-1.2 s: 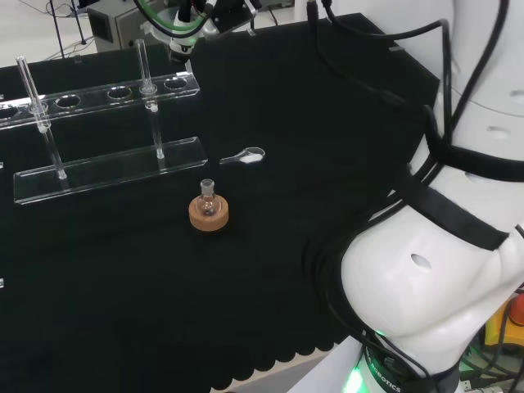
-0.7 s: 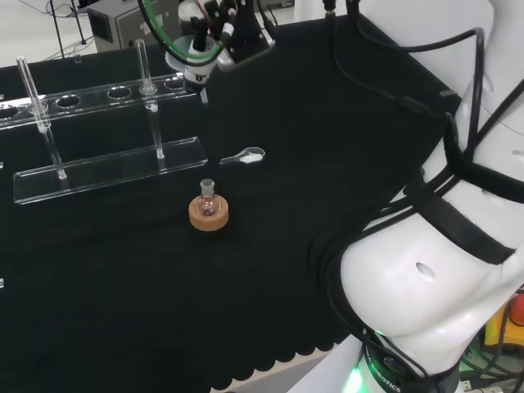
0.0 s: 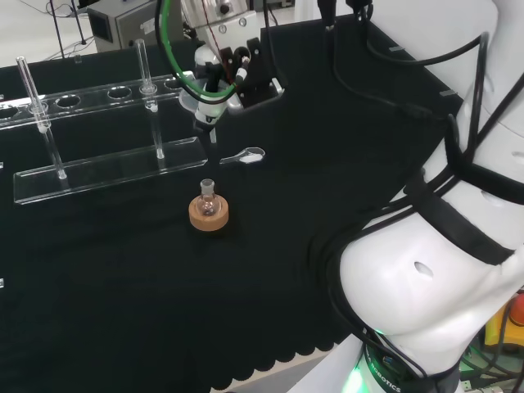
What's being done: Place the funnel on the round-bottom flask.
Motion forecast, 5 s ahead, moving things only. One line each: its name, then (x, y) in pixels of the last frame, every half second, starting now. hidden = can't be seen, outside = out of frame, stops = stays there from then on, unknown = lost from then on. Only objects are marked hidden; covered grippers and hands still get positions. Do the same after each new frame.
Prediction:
translucent plastic funnel: (203, 106) (208, 129) (204, 138) (199, 146) (197, 148) (197, 146) (196, 144) (198, 147) (202, 154) (204, 157) (207, 160)
robot's hand: (211, 107) (215, 130) (211, 137) (205, 148) (203, 150) (203, 154) (200, 147) (206, 151) (207, 155) (209, 159) (212, 163)

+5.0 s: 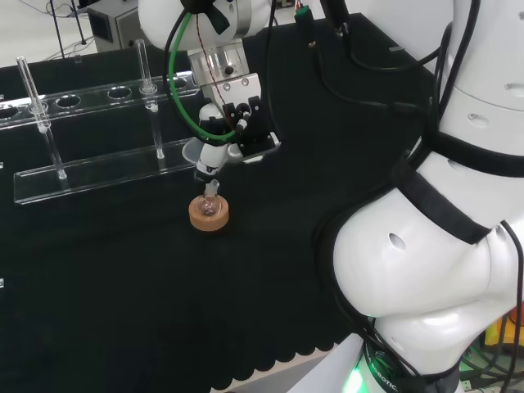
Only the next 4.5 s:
robot's hand: (212, 163) (212, 165) (211, 167) (208, 165) (208, 169) (204, 169) (206, 172) (203, 163) (194, 159) (192, 153)

